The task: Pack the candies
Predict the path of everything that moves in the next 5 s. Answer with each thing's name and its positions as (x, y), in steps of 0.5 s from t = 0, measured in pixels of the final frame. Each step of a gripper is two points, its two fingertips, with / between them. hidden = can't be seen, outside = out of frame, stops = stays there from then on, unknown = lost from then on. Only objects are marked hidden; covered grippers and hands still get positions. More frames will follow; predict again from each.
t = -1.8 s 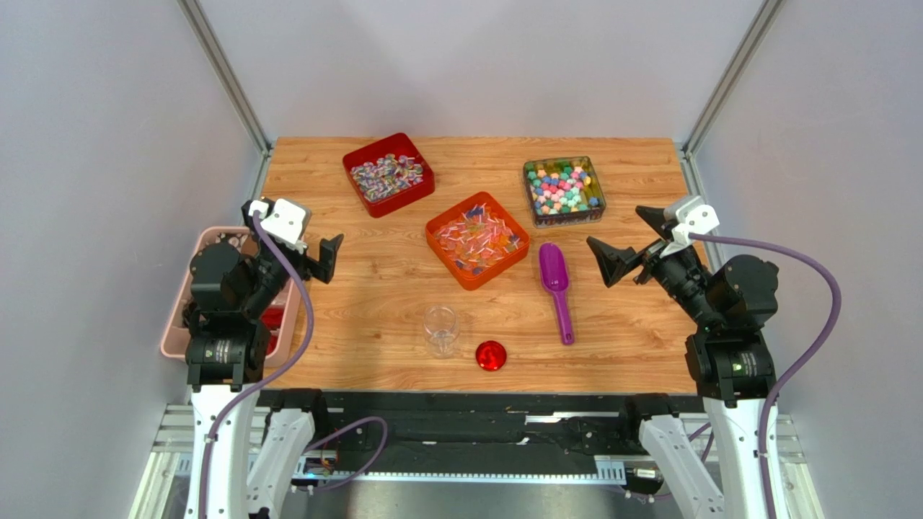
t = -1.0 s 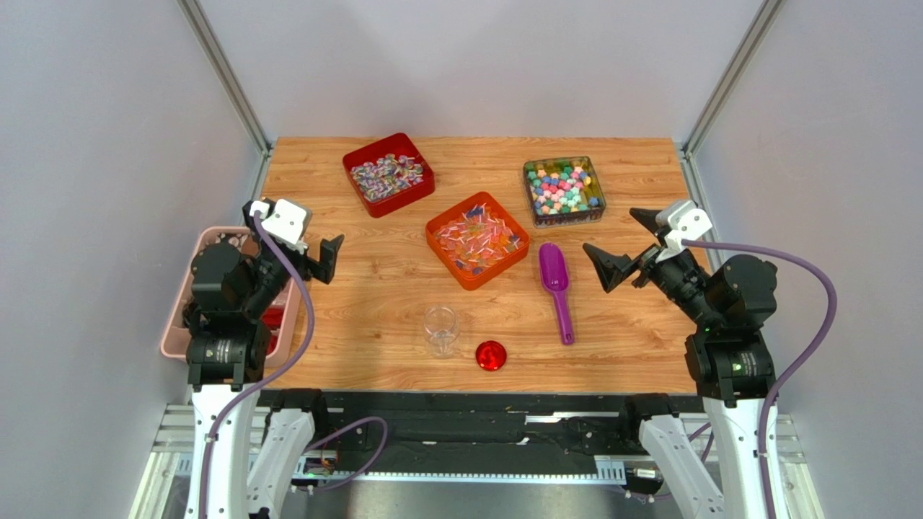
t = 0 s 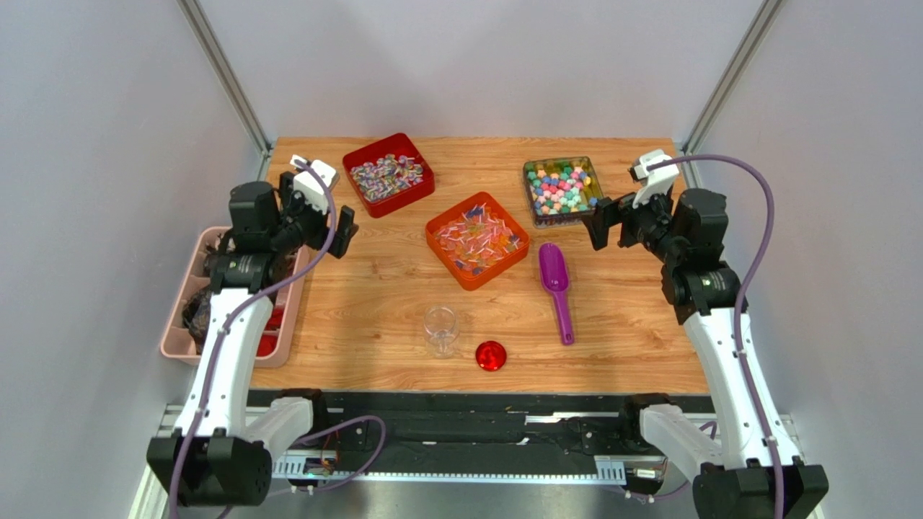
dark red tray of swirl candies: (388, 174) (388, 174) (388, 174) (389, 174) (389, 174) (390, 175) (391, 177) (385, 206) (379, 233) (374, 243) (375, 250)
robot's left gripper: (320, 205)/(356, 226) (345, 181)/(368, 199) (374, 178)/(390, 199) (384, 187)/(393, 200) (388, 190)/(393, 198) (390, 201)/(390, 201) (388, 205)/(388, 205) (381, 235)/(381, 235) (371, 266)/(371, 266) (366, 276)/(366, 276) (367, 283)/(367, 283)
robot's right gripper: (583, 216)/(624, 198) (571, 224)/(611, 205) (567, 229)/(605, 209) (560, 233)/(597, 212) (555, 237)/(591, 214) (549, 240)/(584, 217) (545, 243)/(580, 218) (525, 243)/(553, 218) (494, 228)/(512, 211) (481, 231)/(490, 224) (487, 224)/(494, 218)

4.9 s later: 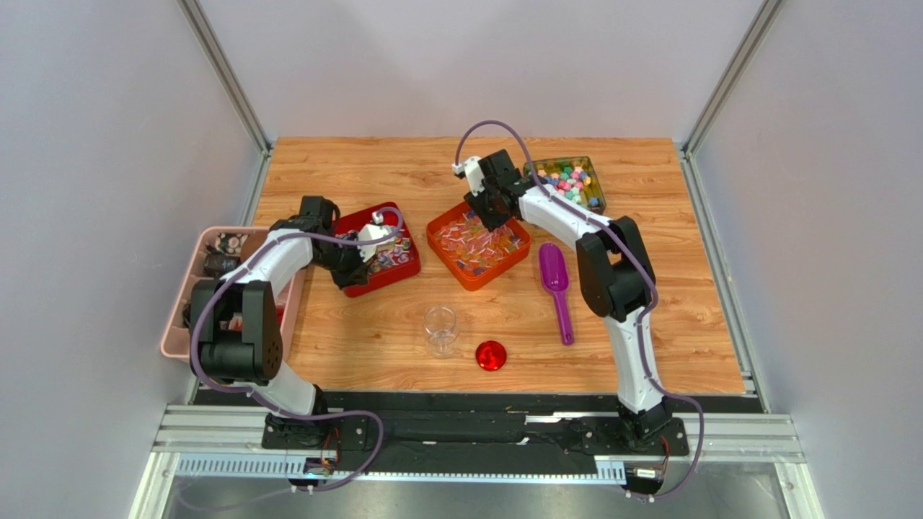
orange tray of lollipops: (477, 239) (483, 238) (491, 223) stops
robot's left gripper: (367, 283)/(367, 283) (368, 288)/(368, 288) (369, 290)/(370, 292) (370, 298)/(371, 300) (366, 285)/(370, 301) (376, 265)/(383, 303) (406, 297)/(404, 336) (422, 313)/(415, 351) (434, 314)/(425, 351) (439, 313)/(431, 348) (445, 318)/(438, 348)
robot's right gripper: (486, 225)/(493, 218) (496, 206)/(503, 201) (502, 184)/(509, 179) (501, 185)/(511, 177) (504, 198)/(525, 180) (516, 286)/(530, 267) (522, 290)/(537, 266) (544, 280)/(562, 256) (555, 283)/(575, 260) stops

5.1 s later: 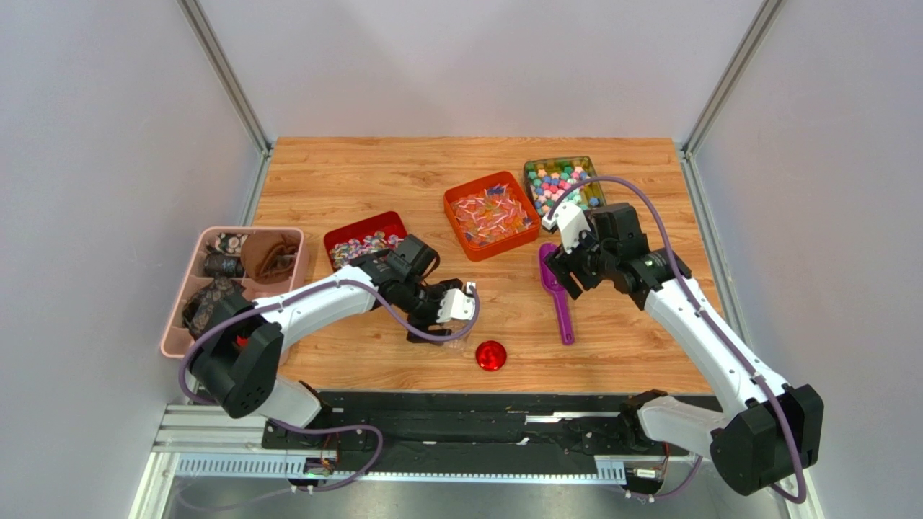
clear jar: (454, 323) (463, 313) (472, 305) (482, 303) (483, 304) (484, 306) (486, 309) (495, 313) (517, 312) (528, 314) (529, 315)
purple scoop: (557, 290) (557, 290) (557, 290) (557, 290) (556, 290) (553, 291) (558, 282) (588, 252) (609, 238) (617, 233) (616, 234)
robot's left gripper: (449, 315)/(442, 344) (456, 303)/(451, 332) (465, 294)/(462, 323) (475, 295)/(471, 325) (475, 296)/(471, 325) (475, 296)/(471, 326) (475, 296)/(471, 326) (485, 299)/(480, 329) (513, 296)/(507, 325) (524, 301)/(516, 333) (523, 294)/(517, 328)
robot's right gripper: (558, 281)/(579, 259) (559, 281)/(581, 259) (574, 273)/(598, 253) (588, 275)/(613, 259) (558, 307)/(578, 291) (556, 312)/(574, 299) (560, 310)/(567, 304) (599, 270)/(608, 267) (620, 257)/(630, 254) stops

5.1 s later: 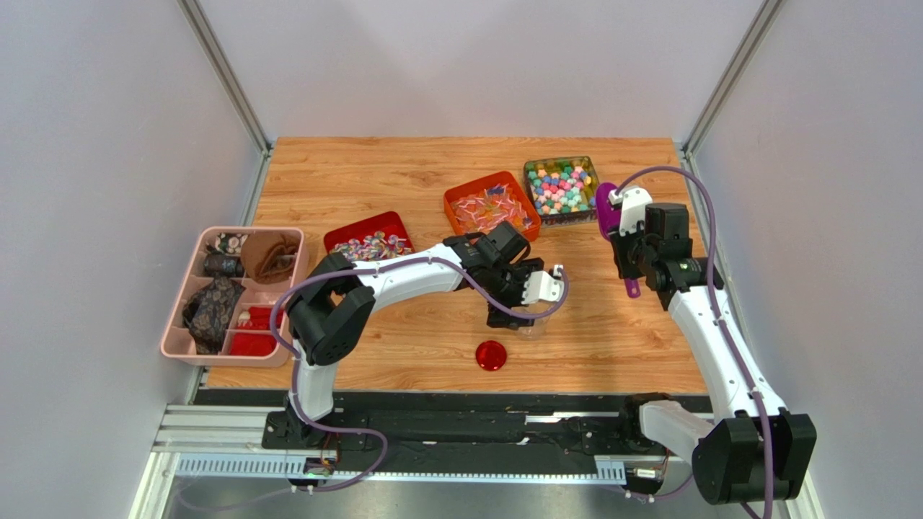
clear jar: (529, 314) (532, 314) (531, 311) (531, 302) (531, 299) (531, 298) (531, 296) (531, 296) (531, 296) hidden hidden
purple scoop: (616, 235) (616, 237) (616, 238) (618, 238) (619, 238) (619, 238) (589, 234) (521, 228) (480, 248) (467, 245) (458, 245)
robot's left gripper: (524, 294)/(518, 330) (531, 299)/(523, 334) (532, 303)/(527, 333) (531, 291)/(528, 322) (523, 288)/(521, 321) (514, 274)/(513, 310) (465, 242)/(473, 277) (420, 221)/(432, 253) (411, 225)/(421, 256) (411, 232)/(420, 258) (411, 229)/(420, 250)
robot's right gripper: (617, 260)/(627, 257) (617, 261)/(627, 258) (617, 263)/(627, 260) (619, 261)/(629, 258) (619, 263)/(628, 260) (619, 263)/(629, 260) (599, 258)/(608, 252) (545, 240)/(551, 230) (512, 257)/(515, 246) (491, 255)/(494, 245) (480, 256)/(483, 246)

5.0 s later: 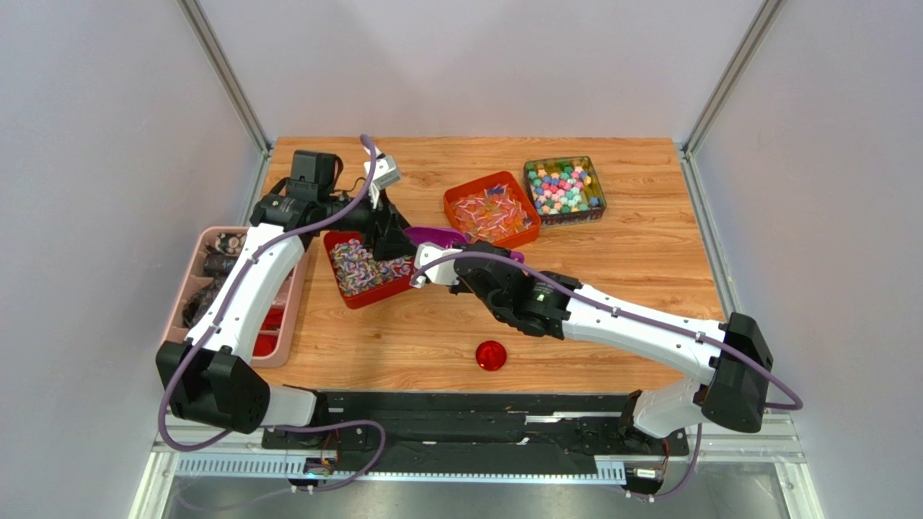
purple scoop: (459, 245) (453, 248) (452, 249) (450, 257) stops
robot's left gripper: (411, 229)/(420, 250) (414, 234)/(418, 243) (417, 241)/(417, 241) (420, 245)/(420, 245) (423, 250)/(423, 250) stops
robot's right gripper: (480, 256)/(483, 246) (474, 260)/(477, 250) (472, 265)/(476, 252) (476, 276)/(485, 248) (466, 272)/(474, 248) (462, 271)/(468, 254) (462, 268)/(466, 256) stops

